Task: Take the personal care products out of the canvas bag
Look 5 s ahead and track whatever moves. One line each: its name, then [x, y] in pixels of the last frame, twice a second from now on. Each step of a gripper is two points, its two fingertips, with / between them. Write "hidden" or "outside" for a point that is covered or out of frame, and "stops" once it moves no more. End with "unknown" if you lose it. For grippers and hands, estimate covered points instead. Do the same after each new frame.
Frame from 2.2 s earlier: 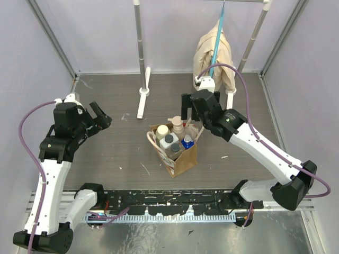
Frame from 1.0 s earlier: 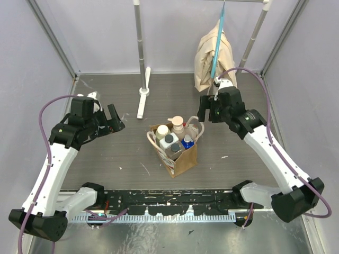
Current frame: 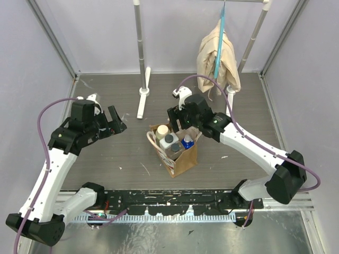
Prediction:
beige pump bottle: [178, 132] [179, 132] [181, 116] [179, 98] [176, 101] [180, 109] [187, 112] [191, 114] stops
orange and blue spray bottle: [186, 146] [186, 146] [186, 145] [185, 144] [185, 144] [185, 144] [185, 144] [185, 144] [185, 144] [184, 143] [181, 141]
robot's left gripper: [108, 132]/[125, 126] [109, 134]/[126, 128] [110, 134]/[127, 128] [111, 134]/[128, 128] [110, 134]/[127, 128] [110, 137]/[128, 131] [112, 138]/[129, 132] [112, 138]/[129, 131] [121, 139]/[138, 134] stops
robot's right gripper: [170, 124]/[184, 116] [173, 124]/[182, 119] [173, 104]/[183, 99] [168, 81]/[179, 76] [164, 85]/[174, 81] [167, 96]/[177, 94] [176, 100]/[195, 98] [171, 105]/[191, 101] [177, 133]/[191, 130] [181, 139]/[193, 137] [179, 136]/[191, 134]

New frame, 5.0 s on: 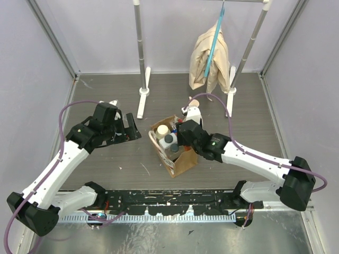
orange and blue spray bottle: [181, 141] [181, 140] [180, 139] [180, 139] [183, 136] [194, 129] [210, 126] [217, 122] [218, 121] [216, 120] [213, 118]
white bottle with dark cap: [168, 145] [167, 146] [164, 147] [161, 149] [164, 148] [168, 146] stops
robot's left gripper: [122, 139]/[140, 135] [122, 140]/[140, 136] [122, 142]/[140, 137] [122, 143]/[140, 138] [122, 143]/[140, 139] [125, 144]/[143, 140] [126, 144]/[143, 140] [128, 145]/[146, 142] stops
robot's right gripper: [179, 136]/[191, 133] [173, 133]/[185, 129] [171, 140]/[183, 136] [170, 144]/[182, 139] [172, 139]/[182, 135] [181, 124]/[192, 120] [205, 116]/[217, 114] [209, 120]/[222, 120] [216, 116]/[228, 118] [212, 116]/[223, 119] [207, 111]/[226, 114]

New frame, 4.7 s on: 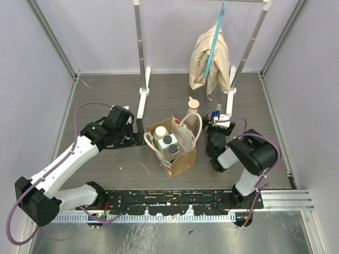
orange and blue spray bottle: [214, 119] [213, 117] [211, 120] [212, 120] [211, 120] [212, 123] [217, 129] [212, 117] [209, 112] [212, 107] [211, 98]
robot's left gripper: [128, 145]/[146, 142] [129, 146]/[147, 144] [129, 146]/[147, 143] [128, 148]/[146, 145] [127, 148]/[145, 145] [127, 148]/[145, 146] [129, 149]/[147, 147] [133, 151]/[151, 149] [130, 151]/[149, 149] [130, 151]/[149, 149] [149, 137]/[165, 140]
robot's right gripper: [207, 114]/[225, 118] [208, 113]/[227, 115] [201, 89]/[220, 93] [201, 110]/[219, 112] [202, 118]/[217, 120] [206, 117]/[215, 118] [214, 124]/[225, 125] [206, 116]/[218, 116] [204, 108]/[216, 110] [216, 104]/[228, 107] [201, 90]/[214, 87]

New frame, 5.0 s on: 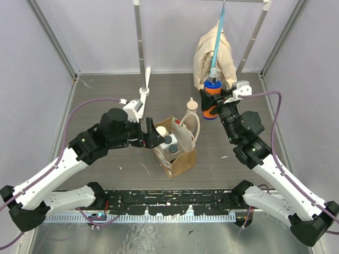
orange and blue spray bottle: [211, 97] [198, 107] [189, 111] [184, 109] [181, 105] [179, 107] [200, 103] [224, 105] [219, 119] [216, 123] [215, 123]
robot's left gripper: [149, 137]/[164, 140] [172, 136]/[180, 142] [190, 143]/[190, 143] [200, 144]/[200, 144] [185, 129]/[185, 129] [174, 125]/[174, 125] [162, 124]/[162, 124] [162, 128]/[162, 128] [160, 130]/[160, 130] stops
robot's right gripper: [201, 89]/[215, 86] [184, 107]/[195, 102] [177, 108]/[187, 102] [172, 106]/[182, 101] [171, 105]/[180, 100] [171, 107]/[180, 102] [195, 99]/[208, 96] [219, 101]/[233, 104] [215, 116]/[226, 118] [213, 117]/[224, 120] [211, 117]/[223, 119]

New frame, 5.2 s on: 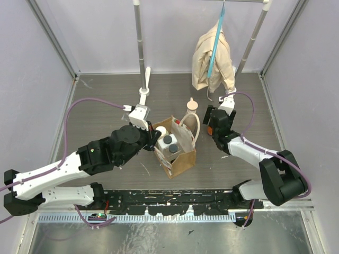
clear bottle with dark cap: [173, 154] [173, 154] hidden hidden hidden hidden [189, 138] [207, 130] [216, 132] [215, 134] [214, 134]
robot's left gripper: [160, 132]/[160, 132] [153, 131]/[153, 131] [139, 131]/[139, 131] [144, 135]/[144, 135] [145, 136]/[145, 136] [144, 135]/[144, 135] [143, 135]/[143, 136] [144, 136]/[145, 136] stops
robot's right gripper: [209, 115]/[224, 118] [183, 107]/[201, 106] [164, 132]/[181, 124] [162, 149]/[180, 141] [163, 154]/[180, 146] [167, 154]/[182, 146] [180, 121]/[200, 115] [198, 116]/[219, 113] [212, 121]/[231, 121] [208, 126]/[225, 126] [208, 127]/[225, 127]

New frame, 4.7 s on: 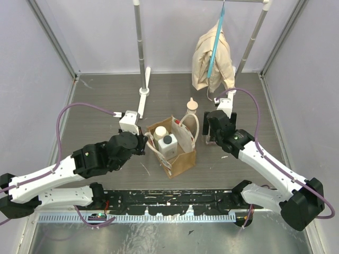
white bottle with dark cap: [168, 146] [168, 146] [168, 146] [168, 146] [168, 146] [168, 146] [168, 146] [185, 130] [199, 119] [208, 113] [203, 121]
robot's left gripper: [147, 137]/[147, 137] [146, 138]/[147, 138] [146, 138]/[147, 138] [148, 139]/[149, 139] [149, 140]/[150, 140] [149, 140]/[150, 140] [149, 140]/[149, 140] [147, 139]/[147, 139] [127, 136]/[128, 136] [126, 137]/[128, 137] [127, 138]/[130, 138]
robot's right gripper: [208, 126]/[225, 126] [207, 125]/[225, 126] [199, 116]/[220, 115] [174, 122]/[194, 115] [159, 137]/[177, 126] [160, 146]/[176, 135] [161, 148]/[174, 140] [171, 125]/[188, 117] [190, 112]/[209, 106] [199, 105]/[218, 101] [197, 115]/[214, 111]

